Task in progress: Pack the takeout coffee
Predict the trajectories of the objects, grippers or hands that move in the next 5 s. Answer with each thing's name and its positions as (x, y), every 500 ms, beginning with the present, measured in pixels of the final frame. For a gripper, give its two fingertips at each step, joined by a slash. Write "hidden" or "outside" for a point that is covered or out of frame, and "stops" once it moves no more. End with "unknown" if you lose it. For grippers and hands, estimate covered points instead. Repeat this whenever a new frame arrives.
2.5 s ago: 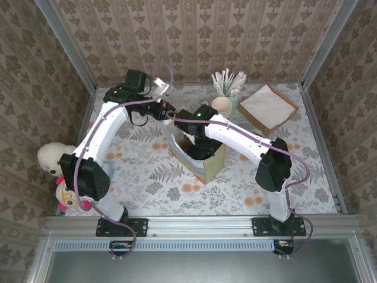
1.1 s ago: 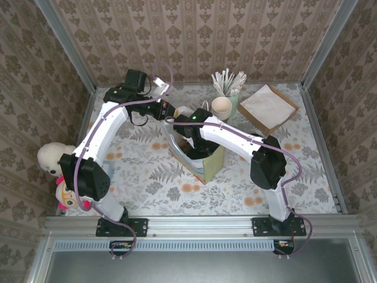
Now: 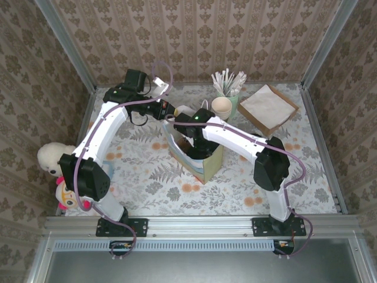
robot's right gripper: (198, 165)/(212, 155) (198, 165)/(212, 155) (197, 165)/(212, 155) (197, 165)/(211, 155) (198, 167)/(212, 157) (197, 167)/(211, 157) (197, 167)/(211, 157) (198, 167)/(212, 158) (197, 167)/(211, 157) (194, 163)/(208, 154) (190, 162)/(207, 151)

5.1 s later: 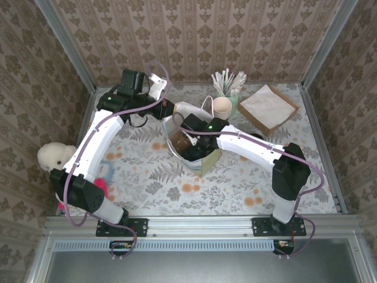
robot's left gripper: (175, 109)/(175, 109) (175, 110)/(175, 110) (175, 110)/(175, 110) (175, 110)/(175, 110) (176, 111)/(176, 111) (176, 113)/(176, 113) (174, 113)/(174, 113) (174, 115)/(175, 115) (174, 114)/(174, 114) (171, 115)/(171, 115) (168, 114)/(168, 114)
robot's right gripper: (189, 161)/(207, 150) (189, 161)/(207, 149) (189, 158)/(208, 147) (189, 158)/(208, 146) (187, 149)/(206, 137) (183, 140)/(202, 126) (183, 134)/(202, 119) (190, 130)/(210, 117) (203, 137)/(224, 128) (210, 142)/(229, 145) (210, 131)/(215, 132)

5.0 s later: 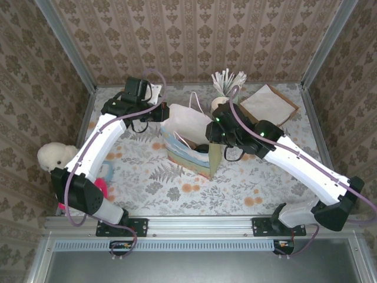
robot's left gripper: (168, 114)/(168, 114) (161, 119)/(161, 119) (160, 120)/(160, 120) (159, 122)/(159, 122) (157, 124)/(166, 119) (142, 124)/(159, 116) (145, 123)/(163, 115) (146, 121)/(163, 113) (146, 117)/(163, 111) (146, 113)/(164, 108) (146, 111)/(164, 107)
robot's right gripper: (210, 131)/(215, 131) (209, 128)/(209, 128) (198, 121)/(208, 120) (228, 90)/(237, 89) (229, 93)/(238, 93) (229, 92)/(236, 91) (234, 89)/(236, 89) (232, 87)/(238, 86) (230, 72)/(239, 72) (234, 78)/(241, 77) (240, 91)/(247, 91)

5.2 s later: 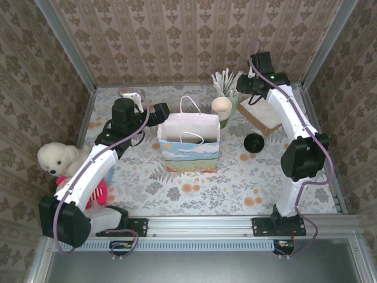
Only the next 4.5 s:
white paper-wrapped straw: (236, 88) (236, 88) (240, 84) (244, 79) (249, 75) (247, 88) (193, 101) (178, 121) hidden hidden
robot's left gripper: (148, 111)/(166, 107) (148, 112)/(167, 108) (149, 113)/(167, 109) (147, 107)/(166, 104) (139, 110)/(158, 106) (144, 108)/(163, 103) (149, 112)/(166, 104) (147, 113)/(164, 105) (144, 118)/(160, 111) (148, 122)/(163, 119)
robot's right gripper: (240, 86)/(247, 87) (240, 85)/(244, 86) (241, 88)/(242, 88) (248, 77)/(248, 77) (265, 70)/(265, 70) (253, 68)/(253, 68) (203, 87)/(203, 87) (179, 105)/(179, 105) (185, 130)/(190, 128) (226, 118)/(248, 115)

